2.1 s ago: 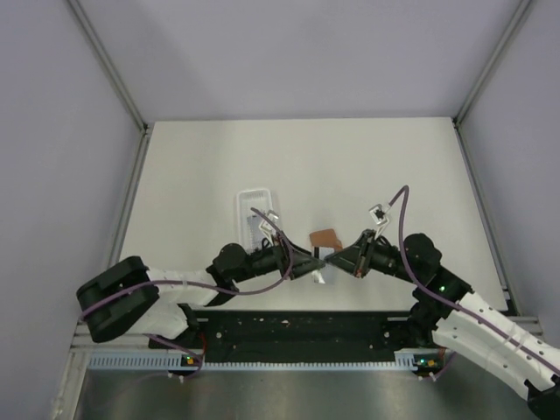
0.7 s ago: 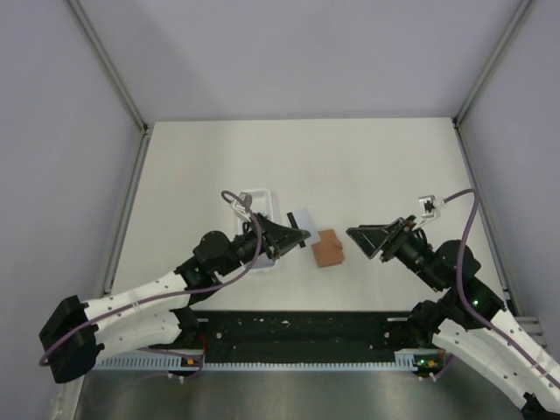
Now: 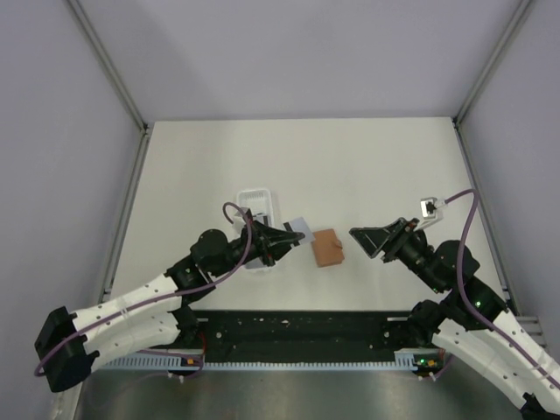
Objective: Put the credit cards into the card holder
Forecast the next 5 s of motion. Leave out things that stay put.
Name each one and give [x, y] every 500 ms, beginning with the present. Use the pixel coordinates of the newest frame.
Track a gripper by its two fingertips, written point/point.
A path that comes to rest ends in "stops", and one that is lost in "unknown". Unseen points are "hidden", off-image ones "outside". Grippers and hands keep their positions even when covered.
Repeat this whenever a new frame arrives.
silver credit card with black stripe: [299, 232] [300, 230] [310, 239] [320, 247] [328, 255] stops
robot's left gripper: [304, 235]/[304, 235] [304, 233]/[304, 233] [319, 245]/[319, 245] [329, 264]/[329, 264] [332, 263]/[332, 263] stops
robot's right gripper: [351, 228]/[363, 228] [352, 228]/[363, 228] [343, 237]/[356, 234] [333, 245]/[341, 241] [327, 247]/[328, 246] [328, 246]/[328, 246] [329, 246]/[329, 246] [328, 249]/[333, 246] stops

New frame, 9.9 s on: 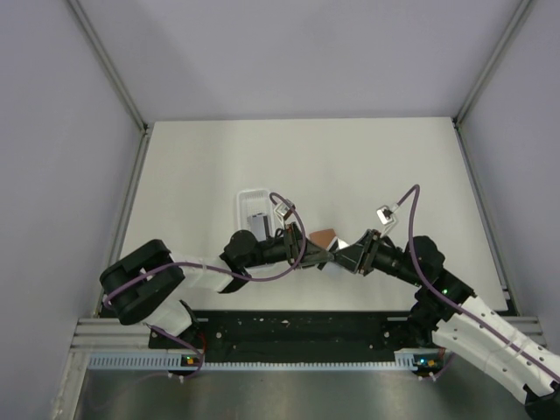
silver credit card with black stripe: [333, 257] [333, 259] [333, 259] [331, 257] [330, 255] [328, 256] [326, 252] [328, 242] [332, 245] [337, 255] [342, 249]
robot's left gripper: [334, 258]/[334, 256] [333, 258]/[333, 256] [331, 258]/[331, 256] [329, 257]/[329, 256] [323, 256]/[323, 256] [321, 263]/[321, 263] [317, 256]/[317, 256] [319, 249]/[319, 249] [313, 242]/[319, 244] [307, 253]/[307, 253] [308, 264]/[308, 264]
robot's right gripper: [327, 255]/[330, 254] [328, 255]/[331, 255] [329, 256]/[332, 255] [331, 255]/[332, 255] [332, 250]/[332, 250] [328, 250]/[330, 248] [328, 241]/[329, 239] [326, 239]/[327, 237] [338, 222]/[338, 222] [337, 252]/[337, 252] [340, 244]/[340, 244]

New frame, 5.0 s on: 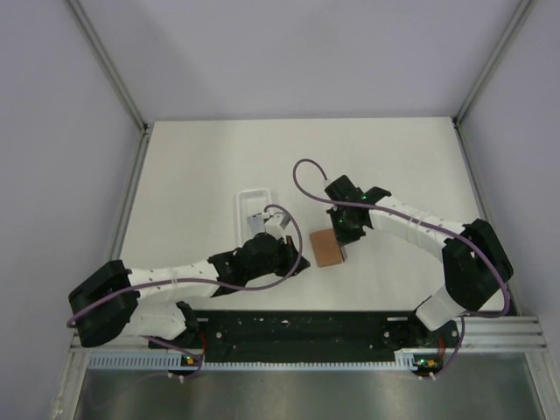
silver credit card with black stripe: [342, 249] [352, 246] [353, 247] [353, 247] [351, 248] [348, 248] [351, 256] [353, 268] [349, 268] stops
brown leather card holder: [326, 248] [326, 248] [326, 248] [327, 248] [323, 253] [324, 262] [321, 263] [324, 267] stops
robot's left gripper: [309, 263]/[309, 263] [326, 248]/[326, 248] [345, 242]/[345, 242] [341, 239]/[341, 239] [332, 243]/[332, 243] [305, 253]/[305, 253] [300, 267]/[300, 267] [307, 267]/[307, 267] [310, 265]/[310, 265] stops
robot's right gripper: [341, 244]/[341, 244] [350, 240]/[350, 240] [352, 243]/[352, 243] [352, 243]/[352, 243] [351, 244]/[351, 244] [347, 245]/[347, 245] [349, 251]/[349, 251] [353, 267]/[353, 267] [348, 265]/[348, 265] [345, 263]/[345, 263] [351, 264]/[351, 264]

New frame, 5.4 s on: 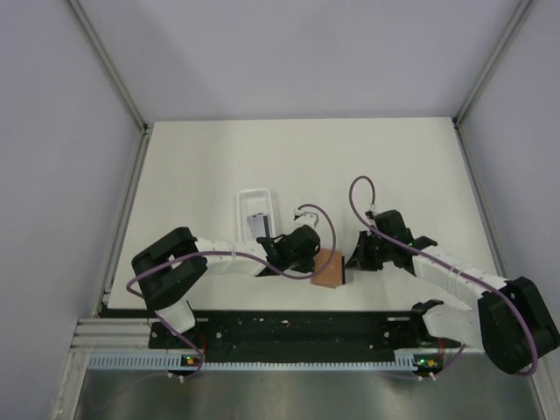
silver credit card with black stripe: [347, 269] [344, 265] [339, 262] [342, 264] [335, 264] [328, 266] [325, 269] [326, 270] [335, 262] [353, 261] [358, 263]
robot's left gripper: [312, 264]/[312, 264] [313, 264]/[313, 264] [315, 265]/[315, 265] [316, 265]/[316, 265] [322, 268]/[322, 268] [313, 276]/[313, 276] [287, 277]/[287, 277] [312, 274]/[312, 274] [317, 274]/[317, 274] stops
robot's right gripper: [346, 266]/[346, 266] [341, 261]/[341, 261] [336, 258]/[336, 258] [340, 260]/[340, 260] [333, 256]/[333, 256] [322, 263]/[322, 263] [323, 267]/[323, 267] [323, 267]/[323, 267] [332, 259]/[332, 259] [354, 257]/[354, 257] [359, 260]/[359, 260]

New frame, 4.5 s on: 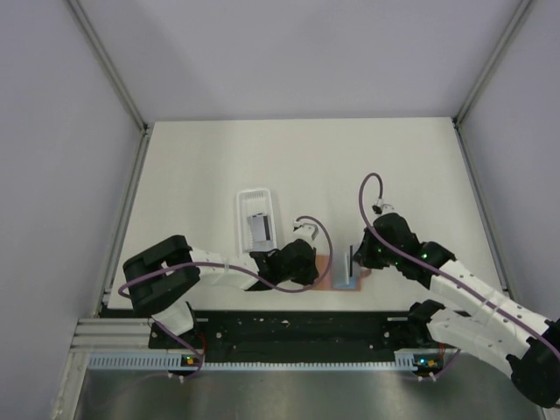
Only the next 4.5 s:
silver credit card with black stripe: [354, 261] [359, 263] [354, 270] [346, 269] [345, 269] [345, 269] [346, 270] [348, 271] stops
robot's left gripper: [317, 274]/[317, 274] [317, 274]/[317, 274] [317, 274]/[317, 274] [317, 274]/[317, 274] [316, 258]/[316, 258] [339, 269]/[339, 269] [338, 272]/[338, 272] [333, 273]/[333, 273] [327, 272]/[327, 272] [317, 271]/[317, 271]
robot's right gripper: [354, 257]/[354, 257] [359, 260]/[359, 260] [355, 267]/[355, 267] [344, 265]/[344, 265] [342, 264]/[342, 264] [342, 264]/[342, 264] [342, 265]/[342, 265] [347, 268]/[347, 268] stops

